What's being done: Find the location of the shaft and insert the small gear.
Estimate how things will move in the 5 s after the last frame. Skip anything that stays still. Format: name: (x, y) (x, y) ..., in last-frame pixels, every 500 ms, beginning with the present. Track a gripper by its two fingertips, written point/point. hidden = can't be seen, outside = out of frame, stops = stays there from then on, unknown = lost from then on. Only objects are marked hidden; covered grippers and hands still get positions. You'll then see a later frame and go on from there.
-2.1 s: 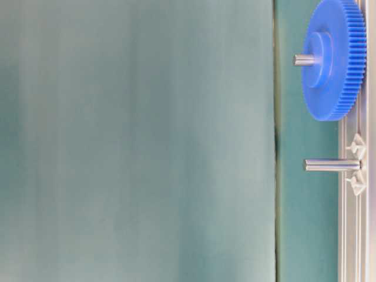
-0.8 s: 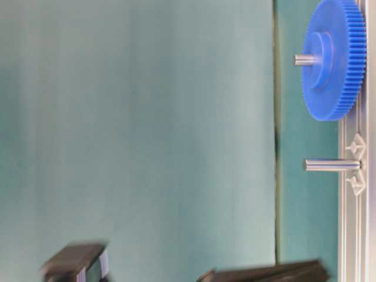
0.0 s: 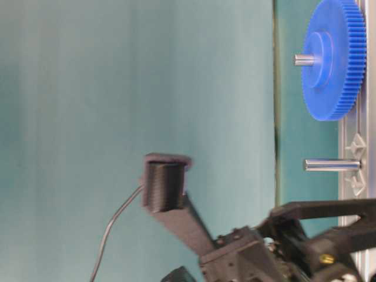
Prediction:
small blue gear: hidden hidden hidden hidden (348, 183) (328, 176) (307, 169) (303, 164) stops
black robot gripper: outside outside outside outside (353, 188)/(339, 177) (329, 179)/(318, 171) (306, 170)/(297, 164) (301, 164)/(293, 159) (301, 163)/(293, 158) (301, 162)/(293, 158) (280, 161)/(273, 157)

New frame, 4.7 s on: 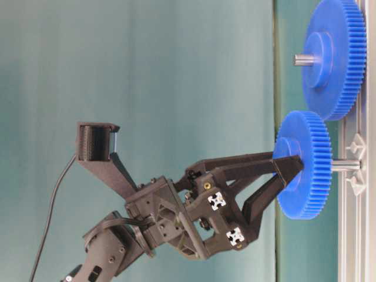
small blue gear: (303, 165) (303, 165) (303, 165) (303, 165) (302, 165) (302, 165) (318, 165) (330, 165) stops
black robot gripper: (301, 162)/(293, 157) (266, 161)/(260, 156) (265, 167)/(261, 163) (262, 151)/(258, 146) (277, 164)/(273, 160) (264, 160)/(260, 156) (243, 163)/(239, 158) (221, 178)/(217, 172) (203, 229)/(197, 219) (207, 263)/(201, 249) (194, 277)/(189, 264)

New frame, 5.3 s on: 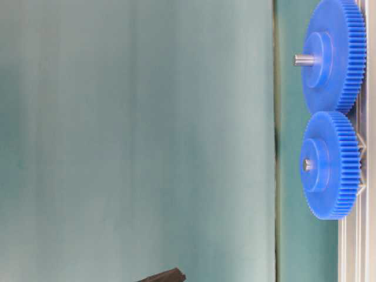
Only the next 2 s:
black robot gripper: (189, 281)/(182, 274) (190, 281)/(183, 272) (193, 281)/(186, 274) (196, 281)/(190, 276) (199, 281)/(193, 278)

